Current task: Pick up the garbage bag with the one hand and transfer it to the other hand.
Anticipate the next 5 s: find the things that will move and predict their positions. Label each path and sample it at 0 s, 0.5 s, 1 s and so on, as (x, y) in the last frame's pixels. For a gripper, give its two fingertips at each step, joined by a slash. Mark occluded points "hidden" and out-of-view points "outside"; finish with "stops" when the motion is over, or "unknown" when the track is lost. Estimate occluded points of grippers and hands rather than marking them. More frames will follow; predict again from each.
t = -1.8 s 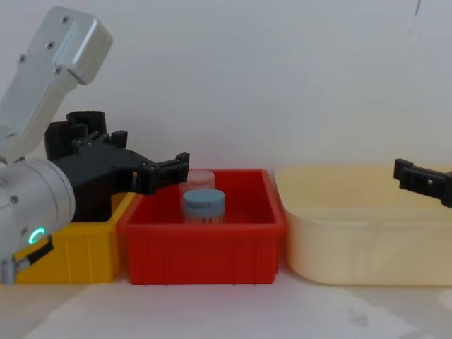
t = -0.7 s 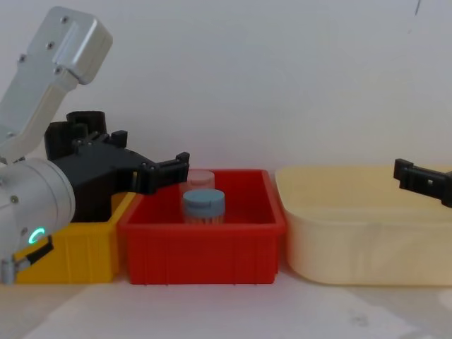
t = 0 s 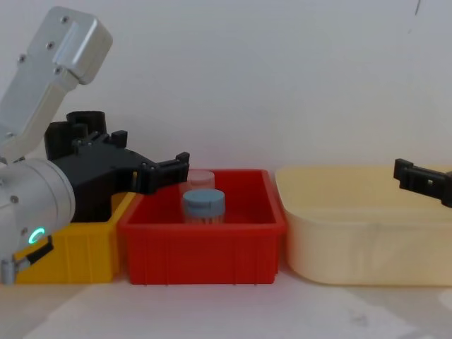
left gripper: (184, 167)/(121, 141) (167, 134)/(103, 104) (140, 100)/(77, 68) (77, 85)/(16, 66) (63, 107)/(7, 98) (63, 127)/(9, 122) (64, 141)/(22, 136) (66, 145)/(31, 139) (66, 144)/(44, 138) (62, 142)/(54, 138) (61, 142)/(54, 138)
right gripper: (399, 172)/(451, 155) (368, 161)/(424, 144) (330, 148)/(386, 130) (266, 122)/(315, 114) (241, 108)/(289, 101) (226, 100)/(273, 95) (222, 94)/(269, 91) (221, 90)/(268, 89) (220, 97)/(266, 95) (214, 115)/(259, 111) (200, 142)/(246, 133)

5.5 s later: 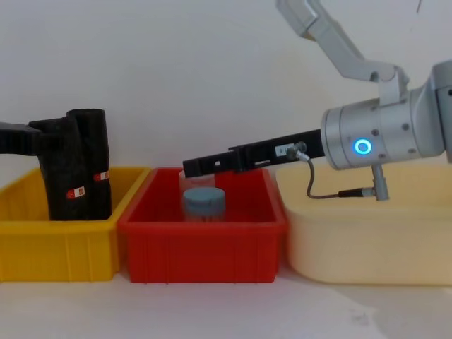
black garbage bag roll: (65, 187) (65, 187) (65, 187) (65, 187) (65, 187) (68, 177) (83, 124) (99, 72) (172, 58) (261, 53) (303, 55)
toothpick jar with blue lid: (204, 226) (204, 226) (204, 226) (204, 226) (204, 226) (208, 215) (221, 166) (235, 117) (305, 102) (389, 96) (387, 191)
left gripper: (61, 142)/(54, 138) (61, 142)/(54, 138) (61, 142)/(54, 138) (61, 142)/(54, 138) (61, 142)/(54, 138) (64, 131)/(56, 127) (77, 75)/(71, 73) (91, 20)/(85, 19) (170, 5)/(163, 5) (265, 1)/(257, 1) (311, 2)/(303, 3)
right gripper: (186, 169)/(232, 156) (177, 190)/(219, 176) (177, 193)/(220, 179) (180, 201)/(220, 187) (184, 202)/(207, 192) (190, 192)/(200, 186) (204, 142)/(215, 136) (219, 91)/(229, 87) (290, 76)/(299, 73) (374, 70)/(382, 67) (416, 89)/(441, 87)

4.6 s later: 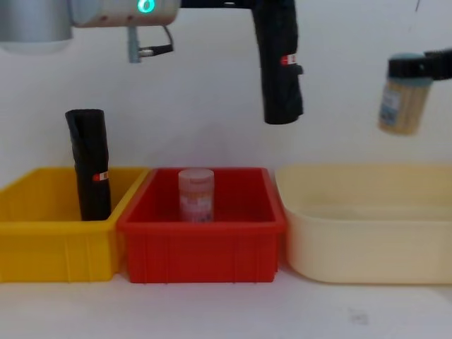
black garbage bag roll: (278, 52) (309, 55) (318, 56) (321, 56) (322, 56) (322, 56) (324, 54) (326, 53) (334, 53) (363, 63) (392, 73)
toothpick jar with blue lid: (405, 95) (382, 215) (378, 219) stops
left gripper: (284, 0)/(276, 0) (318, 2)/(309, 4) (328, 3)/(319, 4) (332, 3)/(323, 5) (333, 4)/(324, 5) (333, 4)/(324, 5) (333, 4)/(324, 5) (333, 4)/(324, 5) (335, 3)/(323, 5) (343, 3)/(318, 6) (351, 2)/(312, 6)
right gripper: (391, 69)/(398, 66) (422, 95)/(451, 93) (408, 83)/(451, 75) (345, 77)/(389, 58) (307, 79)/(353, 57) (301, 72)/(341, 57) (303, 68)/(332, 57) (306, 66)/(324, 58) (314, 66)/(324, 61) (343, 75)/(352, 70) (372, 84)/(381, 80)

